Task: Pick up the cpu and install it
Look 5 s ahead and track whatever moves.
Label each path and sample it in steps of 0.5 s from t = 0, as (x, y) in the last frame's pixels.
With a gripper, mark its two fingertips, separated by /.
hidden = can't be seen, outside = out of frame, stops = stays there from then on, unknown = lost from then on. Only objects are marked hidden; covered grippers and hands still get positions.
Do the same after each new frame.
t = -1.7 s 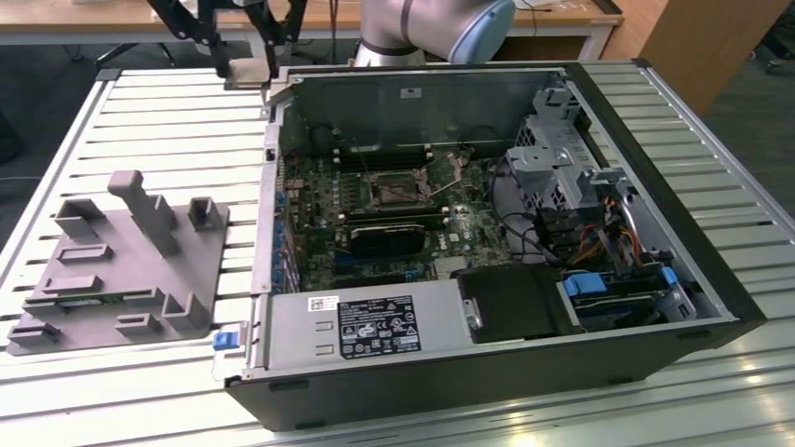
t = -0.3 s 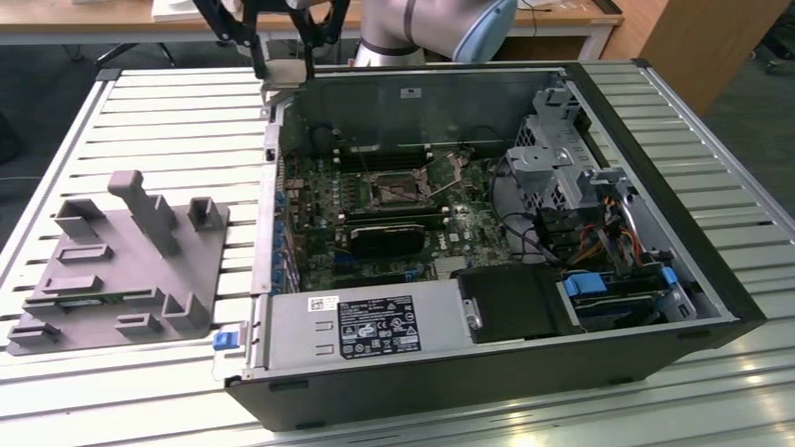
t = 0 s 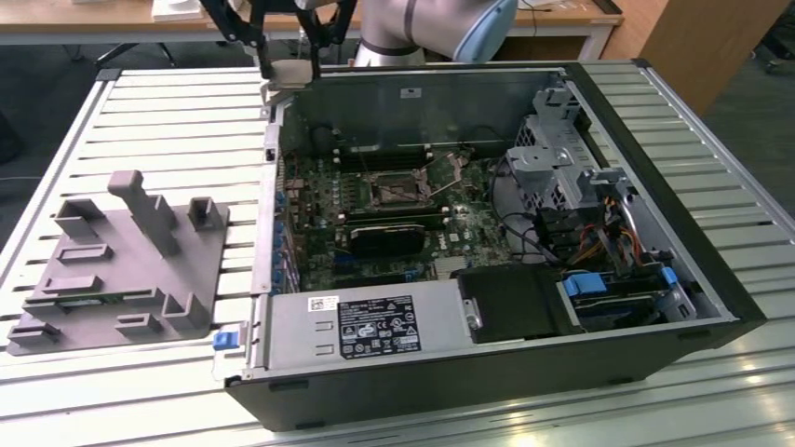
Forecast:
silver square CPU: (291, 75) (301, 75) (320, 75) (329, 75) (340, 75) (353, 75) (370, 74) (383, 73) (394, 72) stops
gripper: (317, 89)/(275, 89) (327, 89)/(285, 88) (343, 88)/(302, 88) (351, 88)/(311, 88) (362, 88)/(321, 88) (375, 87)/(335, 87) (391, 86)/(352, 86) (407, 84)/(368, 84) (413, 84)/(374, 84) stops

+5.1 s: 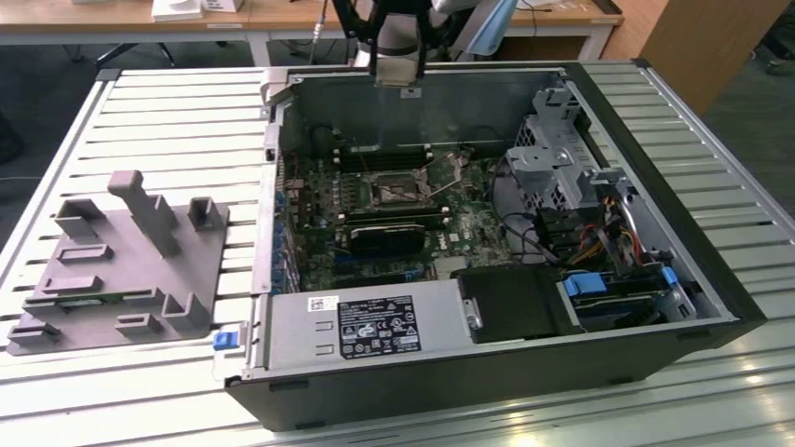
silver square CPU: (396, 73) (397, 74) (398, 75) (399, 77) (400, 78) (401, 79) (402, 81) (404, 82) (405, 85) stops
gripper: (416, 86)/(377, 83) (417, 87)/(379, 82) (419, 89)/(381, 82) (420, 92)/(383, 83) (421, 94)/(385, 83) (422, 97)/(388, 84) (423, 99)/(390, 85) (423, 101)/(392, 85) (424, 104)/(394, 87) (424, 108)/(397, 90) (424, 112)/(399, 92)

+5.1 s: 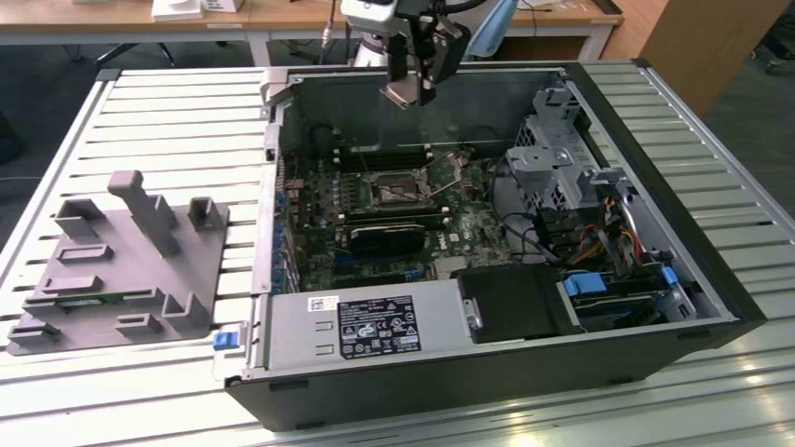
silver square CPU: (407, 91) (408, 93) (409, 95) (409, 97) (410, 99) (411, 101) (412, 102) (412, 104) (412, 107) stops
gripper: (424, 113)/(400, 93) (423, 116)/(403, 95) (423, 120)/(405, 97) (422, 122)/(407, 99) (420, 124)/(407, 100) (419, 126)/(409, 102) (418, 128)/(411, 104) (417, 131)/(413, 106) stops

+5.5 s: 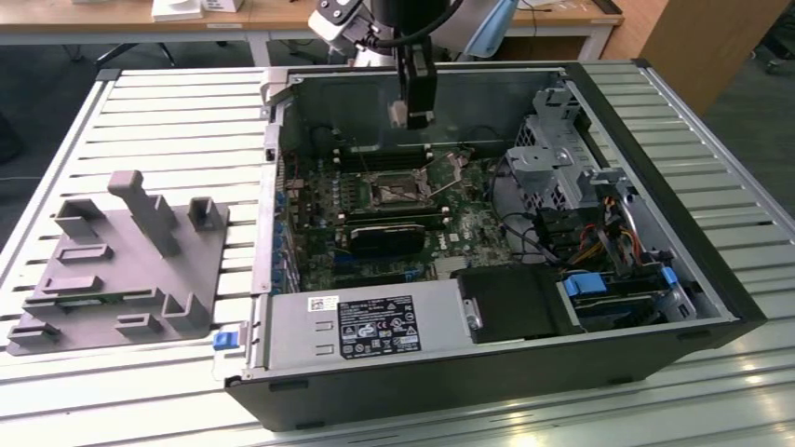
silver square CPU: (411, 113) (410, 116) (410, 120) (409, 123) (409, 126) (408, 127) stops
gripper: (416, 138)/(410, 114) (416, 141)/(410, 116) (416, 144)/(410, 119) (415, 147)/(409, 123) (415, 151)/(408, 127) (414, 153)/(408, 128) stops

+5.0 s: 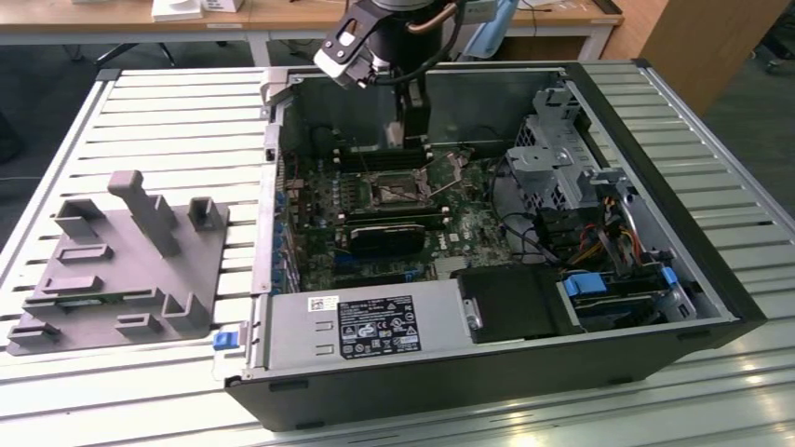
silver square CPU: (406, 133) (406, 135) (406, 138) (405, 140) (405, 142) (405, 145) (405, 147) (405, 149) stops
gripper: (411, 157)/(405, 134) (411, 161)/(405, 137) (410, 163)/(405, 139) (410, 164)/(404, 140) (410, 165)/(404, 141) (410, 166)/(404, 142) (410, 168)/(404, 145) (409, 171)/(404, 148) stops

